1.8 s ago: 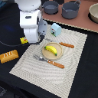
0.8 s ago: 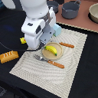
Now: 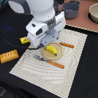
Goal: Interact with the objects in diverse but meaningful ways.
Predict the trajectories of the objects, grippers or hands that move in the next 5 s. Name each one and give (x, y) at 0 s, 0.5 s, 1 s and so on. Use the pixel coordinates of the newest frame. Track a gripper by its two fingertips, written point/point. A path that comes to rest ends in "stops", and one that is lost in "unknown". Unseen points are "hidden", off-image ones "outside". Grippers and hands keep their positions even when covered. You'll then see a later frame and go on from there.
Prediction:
yellow toy banana: (51, 50) (51, 50) (51, 50) (51, 50) (51, 50) (51, 50) (53, 49) (57, 42) (56, 36) (49, 30) (45, 24)
gripper: (46, 45)/(56, 38) (46, 46)/(57, 38) (47, 49)/(57, 41) (47, 51)/(57, 44) (47, 53)/(58, 45) (48, 52)/(57, 47) (52, 50)/(55, 49) (59, 42)/(62, 41) (57, 36)/(60, 34) (50, 30)/(53, 28) (45, 24)/(47, 22)

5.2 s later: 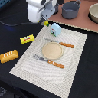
yellow toy banana: (43, 22) (42, 18) (39, 18) (38, 20) (38, 22) (37, 24) (35, 28) (35, 30) stops
gripper: (43, 21)/(45, 20) (43, 17)/(44, 15) (41, 18)/(41, 16) (38, 20)/(39, 18) (38, 23)/(38, 21) (38, 24)/(39, 22) (37, 27)/(37, 25) (36, 31)/(37, 29) (39, 27)/(41, 20) (40, 22)/(41, 15) (38, 26)/(37, 19)

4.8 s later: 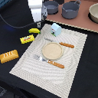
yellow butter box: (27, 39) (27, 39) (27, 39) (27, 39) (27, 39) (28, 40) (28, 40) (29, 41) (29, 34) (30, 28) (32, 26)
gripper: (39, 24)/(39, 17) (36, 30)/(34, 22) (32, 35)/(30, 27) (29, 39)/(28, 30) (27, 42)/(26, 33) (25, 44)/(25, 35) (25, 46)/(25, 36) (25, 44)/(25, 40) (27, 41)/(26, 37) (27, 28)/(25, 26) (29, 28)/(26, 25)

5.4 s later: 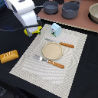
yellow butter box: (33, 30) (32, 37) (29, 46) (27, 57) (27, 63) (28, 66) (28, 66) stops
gripper: (30, 32)/(27, 29) (27, 40)/(25, 36) (24, 51)/(23, 46) (20, 61)/(22, 56) (21, 66)/(23, 61) (22, 68)/(24, 63) (21, 73)/(24, 61) (17, 71)/(22, 56) (12, 62)/(16, 48) (7, 52)/(10, 40) (11, 52)/(7, 41)

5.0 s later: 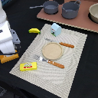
toy bread loaf: (9, 56) (9, 56) (9, 56) (9, 56) (9, 57) (10, 57) (10, 53) (8, 43) (11, 39) (17, 36) (25, 34)
gripper: (11, 52)/(7, 41) (14, 54)/(7, 45) (15, 57)/(8, 49) (11, 61)/(5, 51) (10, 62)/(4, 53) (9, 61)/(5, 56) (9, 59)/(4, 53) (6, 45)/(0, 41) (9, 41)/(3, 37) (15, 38)/(11, 33) (22, 35)/(19, 30)

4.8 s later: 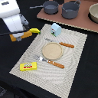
toy bread loaf: (21, 35) (31, 34) (38, 35) (43, 39) (49, 43) (54, 46) (53, 47) (53, 49) (55, 50) stops
gripper: (18, 36)/(15, 31) (28, 35)/(25, 30) (37, 36)/(33, 31) (41, 42)/(39, 36) (46, 45)/(46, 39) (52, 48)/(51, 42) (50, 50)/(50, 44) (50, 51)/(50, 45) (53, 52)/(52, 46) (56, 50)/(54, 39) (59, 36)/(56, 26)

